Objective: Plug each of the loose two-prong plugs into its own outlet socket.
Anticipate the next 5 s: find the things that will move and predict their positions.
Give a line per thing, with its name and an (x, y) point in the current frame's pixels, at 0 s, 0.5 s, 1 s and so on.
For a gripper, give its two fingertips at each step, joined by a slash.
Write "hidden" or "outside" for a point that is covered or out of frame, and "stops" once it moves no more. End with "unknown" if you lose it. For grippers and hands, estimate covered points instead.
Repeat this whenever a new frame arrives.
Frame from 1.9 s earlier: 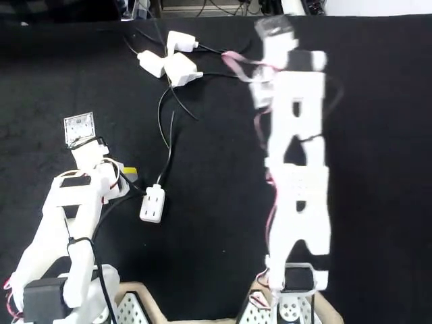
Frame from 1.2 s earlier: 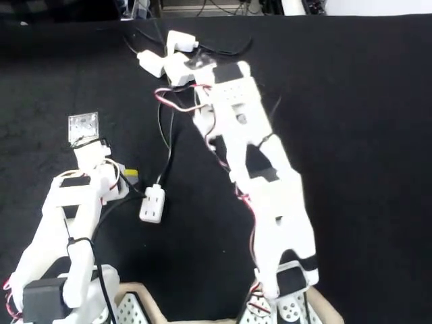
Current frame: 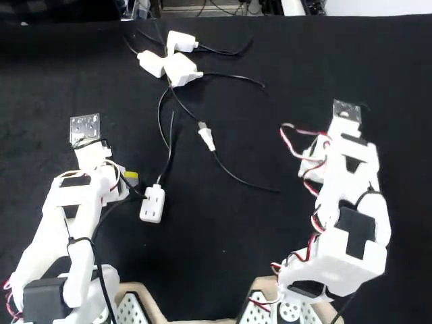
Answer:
white two-prong plug with black cord: (207, 138) (207, 138) (207, 138) (207, 138) (212, 141) (214, 142) (216, 143) (217, 143) (214, 132) hidden hidden
left gripper: (123, 187)/(136, 186) (152, 167)/(167, 168) (182, 147)/(197, 151) (205, 137)/(227, 139) (208, 136)/(236, 139) (209, 137)/(234, 140) (210, 137)/(230, 139) (210, 137)/(226, 138) (208, 127)/(223, 129) (200, 93)/(215, 99) (192, 78)/(208, 87)

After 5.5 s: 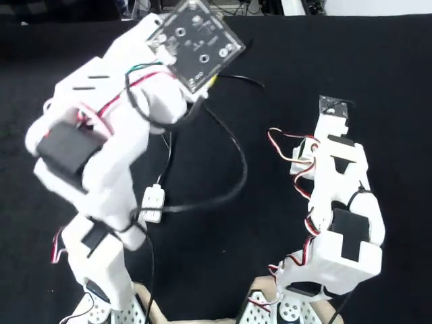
white two-prong plug with black cord: hidden (159, 54) (132, 129) (119, 174) (130, 174) (150, 181) (183, 191) (176, 194) (182, 211) (171, 216) (167, 213)
left gripper: (184, 70)/(202, 80) (158, 32)/(181, 48) (130, 111)/(151, 122) (117, 158)/(137, 166) (128, 159)/(145, 165) (151, 166)/(166, 175) (186, 177)/(199, 188) (179, 180)/(192, 192) (192, 191)/(202, 209) (175, 194)/(192, 213) (175, 193)/(186, 209)
right gripper: (293, 173)/(306, 178) (283, 173)/(296, 176) (271, 162)/(284, 163) (255, 144)/(268, 143) (234, 116)/(245, 112) (183, 164)/(189, 158) (161, 223)/(164, 217) (168, 229)/(171, 222) (163, 204)/(167, 196) (171, 192)/(175, 185) (178, 180)/(182, 174)

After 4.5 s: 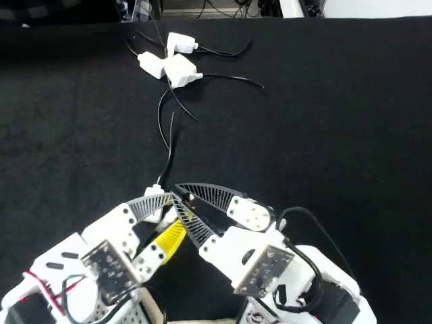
white two-prong plug with black cord: (171, 216) (167, 213) (186, 205) (162, 210) (138, 215) (155, 195) (171, 200) (169, 204) (158, 197) (165, 193) (165, 194)
left gripper: (175, 194)/(192, 213) (175, 193)/(186, 209) (190, 183)/(207, 196) (166, 187)/(182, 200) (142, 192)/(157, 205) (159, 177)/(172, 189) (177, 182)/(186, 196) (175, 186)/(184, 199) (161, 182)/(174, 193) (168, 179)/(180, 189) (167, 180)/(178, 191)
right gripper: (171, 192)/(175, 185) (178, 180)/(182, 174) (182, 175)/(188, 169) (180, 175)/(186, 170) (179, 176)/(183, 171) (180, 177)/(184, 171) (179, 175)/(183, 170) (178, 169)/(182, 165) (186, 164)/(191, 160) (186, 161)/(190, 157) (181, 161)/(185, 158)

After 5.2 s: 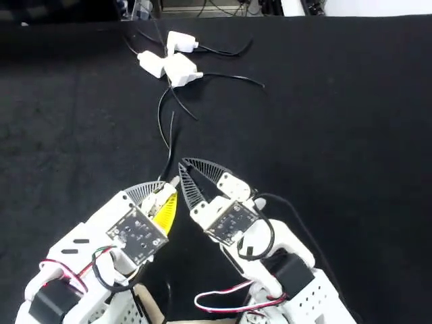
white two-prong plug with black cord: (164, 195) (156, 194) (144, 163) hidden hidden hidden hidden hidden hidden hidden hidden
left gripper: (165, 182)/(177, 192) (159, 180)/(171, 190) (138, 159)/(153, 165) (139, 171)/(152, 176) (131, 186)/(141, 191) (134, 198)/(143, 205) (141, 208)/(147, 216) (143, 205)/(146, 215) (162, 194)/(164, 205) (176, 193)/(179, 205) (184, 197)/(187, 209)
right gripper: (179, 162)/(182, 159) (180, 174)/(184, 169) (191, 162)/(195, 159) (192, 161)/(197, 157) (194, 159)/(198, 155) (193, 159)/(198, 155) (193, 159)/(198, 155) (198, 156)/(202, 152) (221, 142)/(226, 138) (247, 131)/(253, 129) (274, 124)/(280, 122)

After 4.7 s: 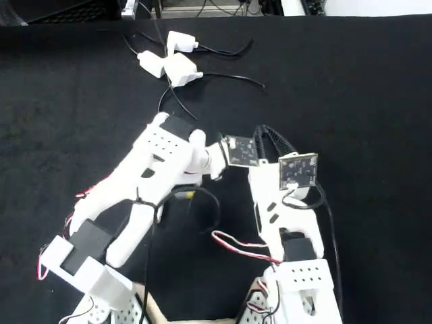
white two-prong plug with black cord: hidden hidden hidden hidden (180, 200) (180, 200) (181, 199) (184, 196) (186, 186) hidden hidden
left gripper: (182, 193)/(184, 205) (185, 199)/(188, 211) (186, 203)/(190, 216) (183, 199)/(186, 213) (180, 195)/(182, 209) (173, 191)/(174, 205) (173, 190)/(172, 203) (180, 189)/(179, 202) (184, 180)/(183, 192) (196, 138)/(199, 149) (211, 123)/(219, 133)
right gripper: (258, 127)/(264, 125) (284, 121)/(290, 120) (306, 117)/(312, 116) (309, 118)/(315, 118) (313, 120)/(319, 119) (314, 120)/(320, 119) (314, 120)/(320, 119) (314, 120)/(320, 119) (314, 120)/(320, 119) (326, 121)/(333, 121) (318, 109)/(324, 110)

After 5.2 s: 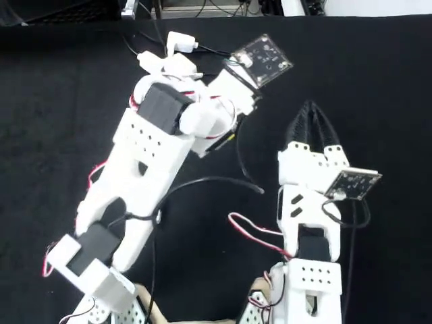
left gripper: (219, 126)/(227, 136) (211, 134)/(223, 145) (206, 155)/(217, 167) (207, 157)/(218, 168) (206, 163)/(218, 176) (207, 163)/(218, 176) (209, 146)/(220, 159) (208, 150)/(219, 162) (164, 178)/(171, 191) (147, 211)/(148, 227) (150, 209)/(152, 224)
right gripper: (306, 102)/(313, 102) (258, 120)/(271, 120) (226, 137)/(236, 132) (220, 140)/(228, 134) (221, 138)/(228, 133) (220, 138)/(227, 133) (219, 137)/(227, 132) (228, 133)/(240, 128) (242, 130)/(268, 123) stops

